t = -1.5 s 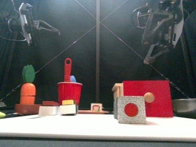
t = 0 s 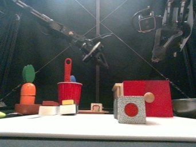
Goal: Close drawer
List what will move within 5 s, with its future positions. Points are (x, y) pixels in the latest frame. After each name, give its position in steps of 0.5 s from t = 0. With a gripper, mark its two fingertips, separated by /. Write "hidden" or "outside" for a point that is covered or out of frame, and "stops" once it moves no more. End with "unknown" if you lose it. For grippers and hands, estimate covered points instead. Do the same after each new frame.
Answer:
red wooden drawer: (144, 99) (144, 99) (144, 99) (144, 99) (142, 99) (136, 100) stops
left gripper: (108, 67)/(107, 69) (112, 77)/(110, 78) (117, 86)/(114, 87) (116, 91)/(113, 91) (116, 92)/(113, 92) (116, 92)/(113, 92) (116, 92)/(113, 92) (115, 92)/(112, 91) (114, 90)/(111, 91) (111, 78)/(109, 80) (106, 62)/(104, 64)
right gripper: (155, 60)/(154, 61) (157, 75)/(155, 75) (159, 90)/(157, 89) (155, 103)/(154, 101) (153, 103)/(152, 102) (143, 100)/(142, 99) (143, 100)/(142, 99) (143, 100)/(142, 99) (143, 90)/(142, 89) (143, 67)/(142, 66) (143, 55)/(142, 55)

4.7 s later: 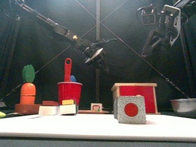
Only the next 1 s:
left gripper: (109, 72)/(107, 73) (101, 57)/(99, 59) (83, 44)/(82, 46)

